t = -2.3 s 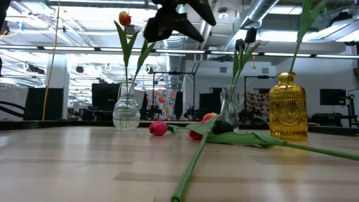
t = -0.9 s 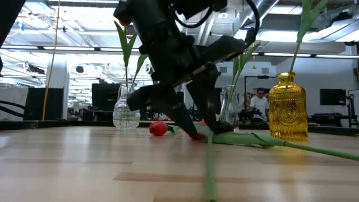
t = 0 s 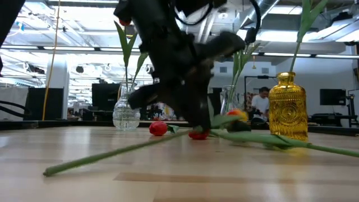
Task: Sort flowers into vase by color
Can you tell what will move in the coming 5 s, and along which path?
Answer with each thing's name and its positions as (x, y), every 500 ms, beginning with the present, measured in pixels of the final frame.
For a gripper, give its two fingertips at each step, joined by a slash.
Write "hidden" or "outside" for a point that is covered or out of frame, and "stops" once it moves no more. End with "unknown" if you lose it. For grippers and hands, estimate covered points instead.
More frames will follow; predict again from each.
orange-yellow tulip: (165, 139) (186, 43) (165, 11) (156, 5) (144, 12) (138, 35) (137, 51) (136, 61) (136, 69) stops
orange-yellow tulip: (126, 65) (126, 65) (126, 65) (126, 65) (126, 65) (128, 65) (131, 65) stops
robot's left gripper: (207, 128)/(208, 128) (197, 41)/(197, 41) (178, 0)/(178, 0) outside outside (141, 26)/(141, 26) (139, 40)/(139, 40) (137, 51)/(137, 51) (137, 55)/(137, 53) (136, 53)/(139, 48) (138, 39)/(142, 35)
robot's right gripper: outside outside outside outside outside outside outside/(271, 0) outside/(271, 2) outside/(271, 2) outside outside

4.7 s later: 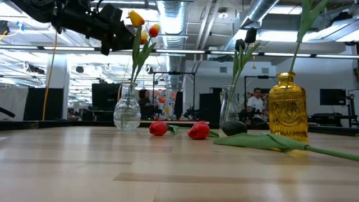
robot's left gripper: (138, 47)/(141, 43) (138, 35)/(141, 31) (132, 44)/(135, 40) (121, 46)/(124, 42) (113, 37)/(116, 33) (116, 41)/(117, 36) (115, 43)/(116, 39) (115, 44)/(116, 39) (115, 44)/(116, 39) (114, 45)/(115, 40) (113, 46)/(115, 41)
robot's right gripper: outside outside outside outside outside outside (291, 28)/(301, 49) (300, 98)/(313, 106) (279, 117)/(295, 122) (287, 140)/(303, 141) (292, 153)/(303, 153)

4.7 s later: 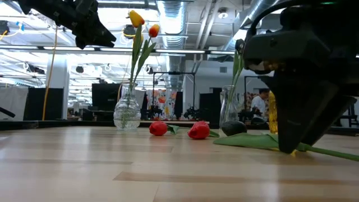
black tulip: (287, 144) hidden hidden hidden hidden hidden (239, 3) (227, 24) (225, 28) (224, 36) (221, 43)
black tulip: (238, 75) (238, 75) (238, 75) (238, 75) (238, 75) (238, 75) (238, 75) (237, 76) (236, 76) (232, 77) (223, 77)
black tulip: (233, 80) (233, 80) (233, 80) (233, 80) (233, 80) (233, 80) (233, 80) (233, 80) (230, 80) (225, 80) (214, 80)
tapered clear glass vase: (229, 109) (229, 109) (229, 109) (229, 109) (229, 109) (229, 109) (229, 109) (229, 109) (228, 109) (224, 109) (214, 109)
robot's left gripper: (114, 45)/(115, 41) (113, 46)/(115, 42) (114, 44)/(115, 39) (115, 41)/(115, 35) (115, 38)/(115, 31) (117, 36)/(118, 28) (116, 39)/(118, 32) stops
robot's right gripper: (287, 150)/(303, 150) (294, 151)/(300, 151) (288, 101)/(290, 103) outside outside outside outside (226, 16)/(226, 16) (224, 16)/(224, 17) (223, 29)/(223, 29) (219, 39)/(219, 39)

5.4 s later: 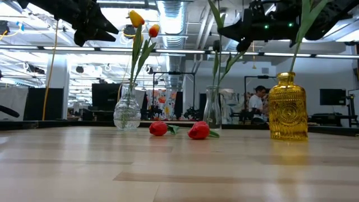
black tulip: (220, 39) (219, 35) (217, 28) (216, 21) (213, 22) (206, 30) (207, 37) (207, 41) (208, 51) (210, 70) (208, 70)
robot's right gripper: (219, 31)/(219, 31) (217, 29)/(218, 30) (216, 23)/(216, 23) (214, 16)/(215, 16) (211, 16)/(212, 16) (206, 23)/(206, 23) (205, 31)/(206, 32) (205, 33)/(206, 34) (205, 35)/(207, 35) (204, 35)/(208, 36) (203, 39)/(208, 40)

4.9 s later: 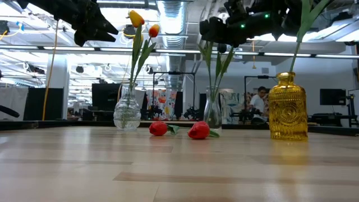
amber glass vase: (288, 108) (288, 108) (288, 108) (288, 108) (288, 108) (288, 108) (288, 108) (288, 108) (282, 108) (258, 107) (251, 108)
tulip with leafy green stem: (297, 49) (297, 49) (297, 49) (297, 49) (297, 49) (297, 49) (297, 49) (297, 49) (292, 50) (267, 52) (257, 51)
robot's left gripper: (115, 40)/(118, 34) (115, 40)/(118, 34) (115, 40)/(118, 34) (115, 40)/(118, 34) (115, 40)/(118, 34) (115, 35)/(117, 29) (116, 20)/(116, 11) (147, 18)/(147, 9) (181, 31)/(186, 24) (223, 51)/(233, 47) (212, 60)/(223, 57)
robot's right gripper: (203, 37)/(208, 38) (198, 41)/(206, 41) (200, 44)/(209, 44) (207, 42)/(213, 41) (217, 32)/(221, 31) (227, 23)/(229, 23) (253, 31)/(251, 30) (270, 10)/(268, 13) (271, 14)/(266, 19) (268, 26)/(263, 30) (264, 18)/(262, 21)

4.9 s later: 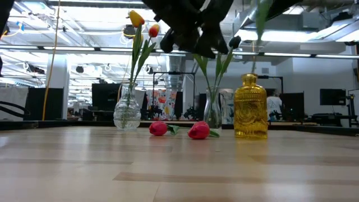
black tulip: (205, 71) (205, 71) (205, 71) (205, 71) (205, 71) (205, 71) (209, 71) (218, 70) (221, 70) stops
black tulip: (220, 77) (220, 77) (220, 77) (220, 77) (220, 77) (220, 77) (224, 77) (229, 78) stops
tapered clear glass vase: (213, 109) (213, 109) (213, 109) (213, 109) (213, 109) (213, 109) (216, 109) (222, 109) stops
pink-red tulip: (203, 131) (203, 131) (203, 131) (203, 131) (203, 131) (203, 131) (196, 131) (181, 123) (165, 98) (153, 56) (154, 37)
robot's left gripper: (217, 54)/(228, 50) (201, 91)/(213, 88) (200, 121)/(212, 119) (194, 125)/(206, 123) (193, 125)/(205, 123) (194, 134)/(206, 132) (197, 134)/(199, 133) (195, 123)/(196, 123) (179, 110)/(180, 110) (169, 65)/(169, 64) (166, 44)/(166, 43)
robot's right gripper: (264, 20)/(261, 23) (272, 13)/(268, 16) (275, 15)/(271, 18) (277, 16)/(272, 19) (277, 17)/(273, 20) (277, 17)/(272, 20) (278, 15)/(273, 19) (281, 12)/(276, 16) (283, 9)/(276, 14) outside/(279, 1) outside

